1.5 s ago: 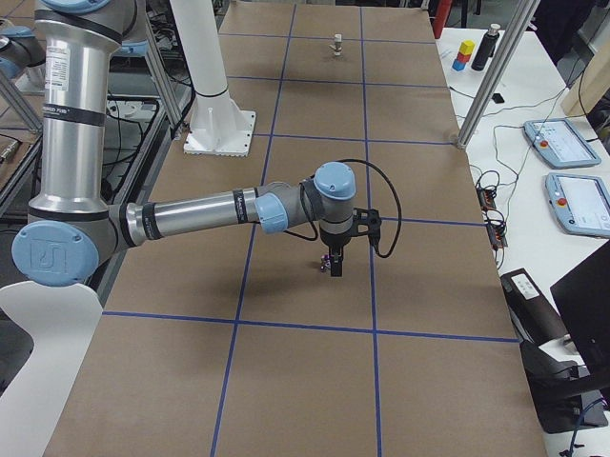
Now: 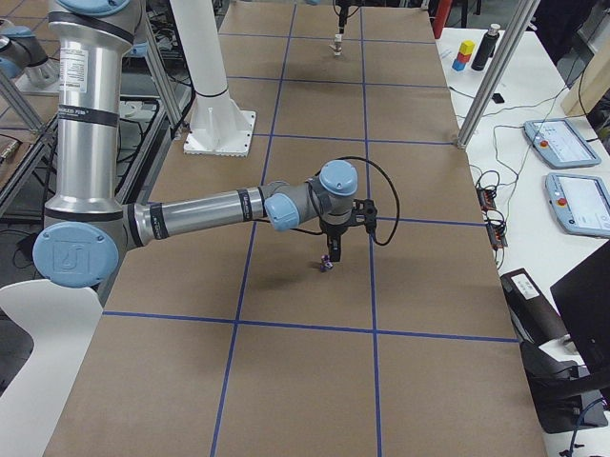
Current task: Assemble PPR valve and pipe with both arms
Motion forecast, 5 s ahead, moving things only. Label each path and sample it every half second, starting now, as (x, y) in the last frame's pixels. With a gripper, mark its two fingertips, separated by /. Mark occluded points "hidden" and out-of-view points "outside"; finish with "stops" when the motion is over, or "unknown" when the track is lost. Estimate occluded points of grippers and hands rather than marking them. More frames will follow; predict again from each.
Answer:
white and brass PPR valve: (336, 45) (336, 45) (336, 45) (337, 45) (341, 46) (346, 56) (352, 85) (357, 108) (359, 127) stops
robot's left gripper: (343, 24)/(340, 33) (341, 29)/(337, 38) (339, 31)/(336, 40) (338, 35)/(336, 40) (339, 37)/(338, 41) (349, 40)/(350, 44) (349, 70)/(351, 75) (363, 105)/(366, 110) (360, 117)/(362, 122) stops
robot's right gripper: (331, 231)/(333, 258) (333, 228)/(335, 255) (332, 228)/(334, 255) (331, 229)/(333, 256) (334, 226)/(336, 252) (336, 224)/(338, 251) (338, 224)/(340, 251) stops

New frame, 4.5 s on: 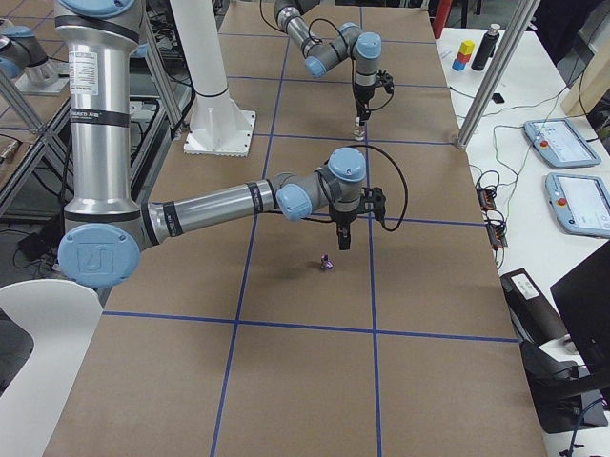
robot's left gripper: (359, 119)/(361, 125) (359, 119)/(361, 125) (357, 120)/(359, 126) (356, 121)/(358, 127) (355, 122)/(357, 127) (354, 119)/(357, 128) (350, 107)/(353, 118) (340, 91)/(343, 100) stops
robot's right gripper: (340, 221)/(343, 247) (341, 221)/(343, 247) (341, 221)/(343, 247) (341, 221)/(343, 247) (341, 221)/(342, 247) (341, 220)/(342, 246) (338, 225)/(339, 252) (329, 241)/(331, 266) (329, 249)/(329, 274) (327, 251)/(327, 273) (323, 257)/(323, 265)

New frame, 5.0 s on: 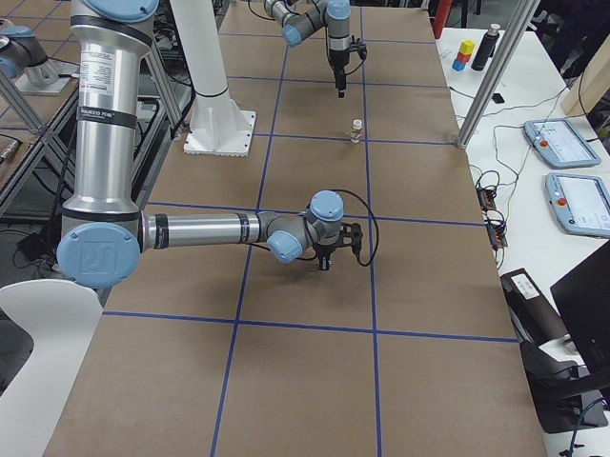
small metal pipe fitting: (326, 263) (344, 224) (362, 185) (365, 152) (364, 121) (362, 110) (360, 112) stops
robot's left gripper: (338, 88)/(341, 97) (339, 85)/(341, 94) (333, 71)/(334, 79) (333, 57)/(332, 66) (335, 48)/(333, 57) stops
robot's right gripper: (324, 258)/(324, 266) (330, 237)/(330, 245) (361, 184)/(361, 191) (368, 133)/(366, 139) (365, 108)/(363, 113) (360, 107)/(358, 112) (360, 109)/(358, 114) stops

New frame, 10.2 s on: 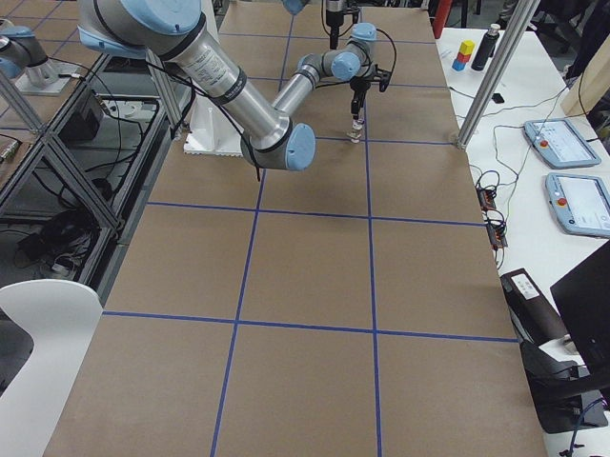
robot's left gripper: (334, 47)/(333, 56) (334, 45)/(332, 54) (336, 30)/(332, 39) (339, 7)/(333, 16) (339, 0)/(335, 9) outside/(336, 4) stops
robot's right gripper: (360, 109)/(356, 119) (359, 112)/(355, 129) (358, 144)/(356, 163) (356, 193)/(358, 215) (335, 239)/(339, 266) (330, 250)/(332, 280) (334, 256)/(335, 286) stops

